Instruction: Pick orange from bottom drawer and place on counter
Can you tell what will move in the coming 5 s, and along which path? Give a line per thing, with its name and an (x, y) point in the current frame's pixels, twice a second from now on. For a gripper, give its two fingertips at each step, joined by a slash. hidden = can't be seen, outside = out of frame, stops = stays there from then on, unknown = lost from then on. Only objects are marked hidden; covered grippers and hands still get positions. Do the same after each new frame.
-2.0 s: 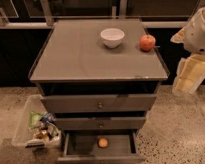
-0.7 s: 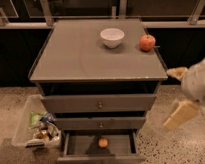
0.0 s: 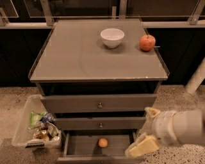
robot gripper with yellow fingers: (126, 154)/(145, 109) (124, 158)/(144, 114) (119, 152)/(137, 113) (114, 147)/(131, 115) (110, 149)/(130, 121) (106, 152)/(128, 127) (105, 153)/(127, 128) (104, 154)/(127, 131) (103, 155)/(127, 133) (102, 156)/(125, 135) (101, 157)/(124, 137)

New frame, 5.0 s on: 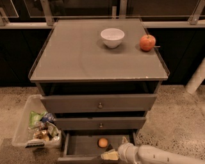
robot gripper with yellow fingers: (101, 157)/(124, 137) (100, 157)/(122, 138) (99, 157)/(121, 139) (96, 154)/(118, 139) (95, 153)/(116, 138) (92, 152)/(112, 136) (91, 150)/(111, 134) (92, 149)/(111, 134) (91, 150)/(110, 135) (92, 150)/(109, 137) (95, 146)/(106, 139)

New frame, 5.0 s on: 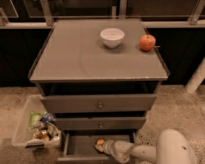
orange: (101, 143) (102, 143) (104, 143) (113, 143) (123, 143) (124, 142) (129, 139) (131, 137) (133, 135) (132, 128) (131, 122)
robot gripper with yellow fingers: (95, 146)/(106, 139) (96, 145)/(106, 139) (98, 145)/(108, 138) (107, 145)/(118, 138) (116, 144)/(127, 138) (118, 144)/(127, 137) (122, 143)/(131, 134) (124, 141)/(133, 131) (127, 139)/(134, 127) (126, 133)/(132, 120) (124, 128)/(131, 113)

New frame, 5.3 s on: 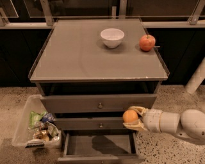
orange: (130, 117) (130, 112) (130, 111) (133, 103) (134, 96) (135, 91) (135, 83) (133, 70) (127, 60) (118, 56) (110, 54)
robot gripper with yellow fingers: (123, 124)/(129, 108) (123, 119)/(128, 102) (123, 119)/(128, 102) (125, 111)/(130, 93) (126, 105)/(131, 85) (127, 101)/(132, 80) (126, 93)/(132, 72) (125, 80)/(130, 59) (120, 70)/(123, 49) (112, 66)/(114, 46) (105, 63)/(106, 45)

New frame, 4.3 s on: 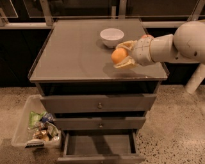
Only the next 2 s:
orange: (120, 56) (113, 54) (109, 54) (107, 53) (106, 53)
robot gripper with yellow fingers: (114, 66)/(116, 47) (107, 64)/(109, 46) (104, 63)/(105, 45) (103, 63)/(104, 45) (101, 62)/(102, 45)

